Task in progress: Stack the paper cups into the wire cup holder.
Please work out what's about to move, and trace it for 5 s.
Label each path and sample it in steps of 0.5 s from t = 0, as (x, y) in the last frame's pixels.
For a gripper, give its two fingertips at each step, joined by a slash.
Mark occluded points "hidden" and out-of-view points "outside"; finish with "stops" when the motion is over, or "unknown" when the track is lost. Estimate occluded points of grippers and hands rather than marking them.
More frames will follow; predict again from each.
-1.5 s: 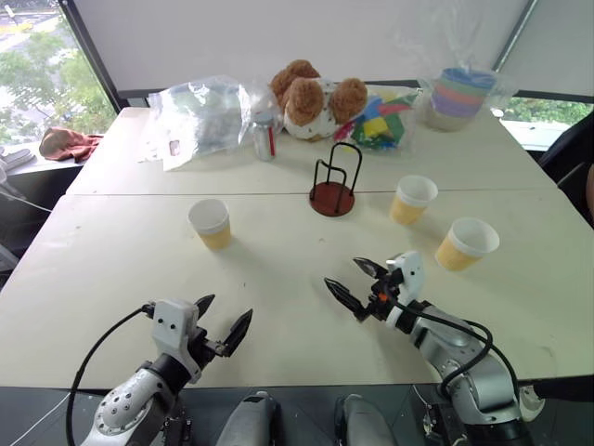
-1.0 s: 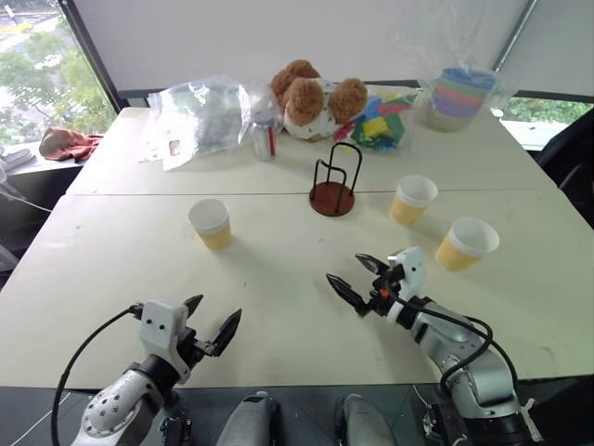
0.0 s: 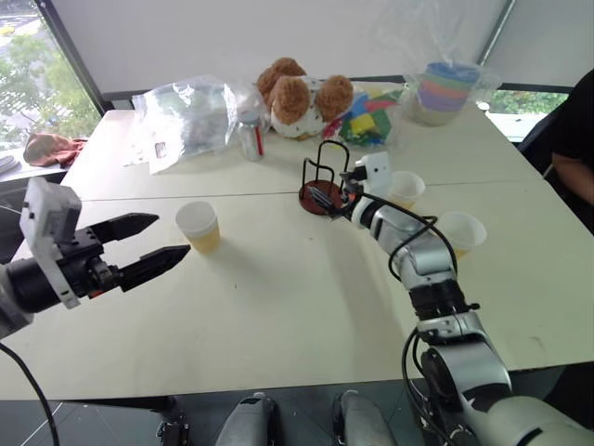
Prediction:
black wire cup holder with brown base: (324, 181) (318, 204) (312, 227) (303, 249) (303, 261) stops
yellow and white paper cup: (457, 237) (457, 237) (457, 237) (457, 237) (457, 237) (457, 237) (457, 237) (452, 239) (394, 228) (321, 210) (310, 231)
left gripper: (159, 216)/(190, 247) (162, 226)/(191, 256) (164, 236)/(191, 265) (173, 242)/(197, 272) (200, 249)/(217, 286) (233, 240)/(245, 287) (233, 243)/(247, 286) (229, 246)/(242, 289) (222, 252)/(237, 294) (215, 259)/(232, 300) (219, 251)/(236, 292)
right gripper: (338, 176)/(309, 187) (327, 199)/(308, 208) (316, 223)/(307, 230) (314, 244)/(312, 257) (360, 251)/(359, 295) (436, 209)/(435, 244) (454, 216)/(454, 252) (456, 242)/(452, 253) (405, 226)/(400, 239) (341, 206)/(335, 224) (350, 191)/(349, 210)

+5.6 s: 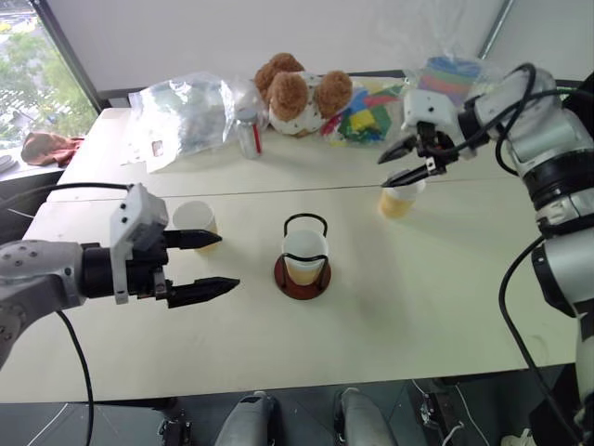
yellow and white paper cup: (402, 194) (385, 178) (373, 160) (354, 133) (337, 169) (321, 204) (310, 228) (308, 237) (306, 247) (307, 253) (313, 252)
yellow and white paper cup: (199, 226) (191, 228) (190, 229) (192, 228) (194, 227) (196, 227) (197, 227) (197, 227) (197, 227) (199, 222) (209, 200)
left gripper: (223, 239)/(240, 281) (220, 233)/(237, 277) (216, 233)/(233, 277) (212, 234)/(228, 278) (209, 233)/(227, 276) (206, 233)/(226, 274) (203, 230)/(223, 270) (196, 220)/(212, 260) (190, 209)/(200, 250) (194, 206)/(199, 240) (206, 206)/(211, 211)
right gripper: (378, 163)/(381, 186) (382, 160)/(383, 179) (378, 152)/(377, 166) (370, 133)/(367, 144) (356, 167)/(353, 178) (341, 201)/(339, 213) (331, 220)/(331, 232) (332, 214)/(331, 231) (333, 209)/(332, 231) (341, 208)/(339, 232) (368, 218)/(363, 242)

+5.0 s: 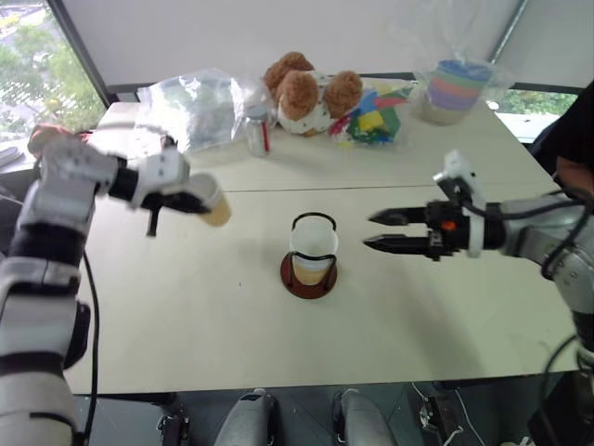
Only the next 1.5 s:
yellow and white paper cup: (209, 200) (301, 190) (306, 217) (308, 243)
left gripper: (206, 206)/(211, 211) (291, 184)/(298, 202) (285, 166)/(292, 194) (274, 134)/(279, 175)
right gripper: (368, 218)/(363, 242) (385, 241)/(379, 264) (387, 237)/(378, 258) (386, 235)/(375, 252)

